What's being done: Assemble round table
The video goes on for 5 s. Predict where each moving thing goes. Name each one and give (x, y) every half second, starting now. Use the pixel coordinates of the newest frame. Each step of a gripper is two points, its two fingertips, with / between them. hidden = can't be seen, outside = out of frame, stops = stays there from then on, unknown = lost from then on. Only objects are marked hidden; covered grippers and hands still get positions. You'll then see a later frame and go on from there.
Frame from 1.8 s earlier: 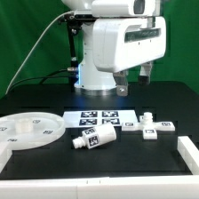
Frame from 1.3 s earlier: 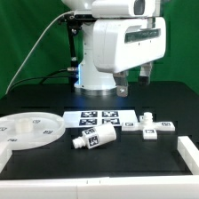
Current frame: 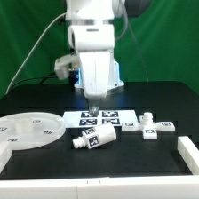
white cylindrical table leg: (96, 136) (96, 136) (96, 136) (96, 137) (96, 132) (96, 123) (96, 121) stops
gripper: (93, 115)/(89, 105) (88, 126)/(84, 115) (88, 146)/(86, 132) (92, 147)/(90, 135) (91, 144)/(91, 137) (87, 128)/(95, 122) (88, 125)/(100, 121) (90, 122)/(103, 120) (89, 121)/(101, 120) (90, 122)/(102, 121) (83, 117)/(108, 114)

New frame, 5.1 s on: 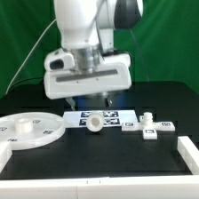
white round tabletop: (24, 131) (24, 131) (24, 131) (24, 131) (24, 131) (24, 131) (23, 131) (23, 131) (40, 119) (55, 117) (73, 119)
gripper: (80, 112)/(106, 108) (56, 104)/(83, 99) (55, 105)/(82, 100) (17, 116)/(43, 110) (13, 121)/(39, 114) (11, 130)/(36, 123) (12, 130)/(32, 124) (14, 129)/(30, 124) (35, 112)/(52, 107) (51, 113)/(69, 108) (72, 113)/(90, 108)

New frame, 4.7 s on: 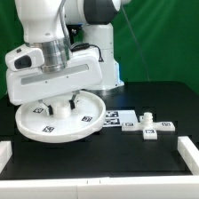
white round tabletop: (61, 117) (81, 121) (102, 125) (121, 141) (130, 151) (134, 158) (130, 160) (124, 162) (120, 163) (135, 162) (134, 161)
white cross-shaped table base: (148, 126) (148, 126) (148, 126) (148, 126) (148, 126) (147, 126) stops
gripper: (52, 113)/(70, 108) (90, 116)/(109, 111) (93, 121)/(112, 116) (115, 138)/(134, 133) (118, 143)/(137, 138) (123, 153)/(142, 148) (119, 155)/(138, 151) (112, 157)/(131, 152) (110, 158)/(128, 153) (125, 158)/(143, 153) (124, 158)/(143, 153)

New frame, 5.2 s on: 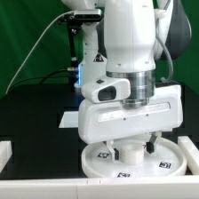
white cylindrical table leg: hidden hidden (96, 120) (96, 120) (96, 120) (96, 120) (96, 120) (96, 120) (96, 120) (103, 106) (111, 104)
gripper: (118, 158)/(148, 152) (93, 128)/(125, 124) (86, 129)/(118, 125) (85, 122)/(115, 119) (83, 117)/(111, 114) (81, 118)/(109, 116) (79, 120)/(106, 119) (82, 123)/(108, 123) (87, 123)/(103, 123) (97, 107)/(115, 106) (97, 109)/(115, 107)

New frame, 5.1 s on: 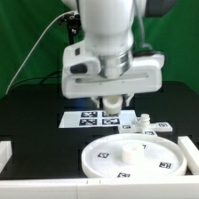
white cylindrical table leg: (112, 105) (116, 107) (127, 108) (133, 113) (133, 122) (133, 127) (131, 130) (132, 131) stops
gripper: (104, 106)/(122, 104) (109, 104)/(129, 101) (122, 101)/(144, 99) (120, 106)/(142, 105) (123, 115)/(145, 114) (124, 123)/(145, 122) (123, 124)/(145, 124) (120, 121)/(154, 119) (120, 124)/(154, 120) (117, 125)/(150, 121) (123, 124)/(145, 123)

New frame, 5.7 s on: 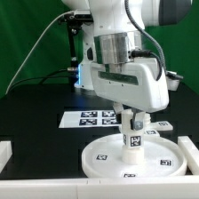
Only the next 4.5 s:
gripper: (124, 123)/(136, 127) (121, 122)/(150, 125) (119, 122)/(154, 120) (114, 126)/(147, 120) (120, 124)/(142, 122) (123, 122)/(139, 125) (131, 121)/(137, 126) (121, 122)/(148, 125) (119, 124)/(153, 123) (117, 127)/(148, 121)

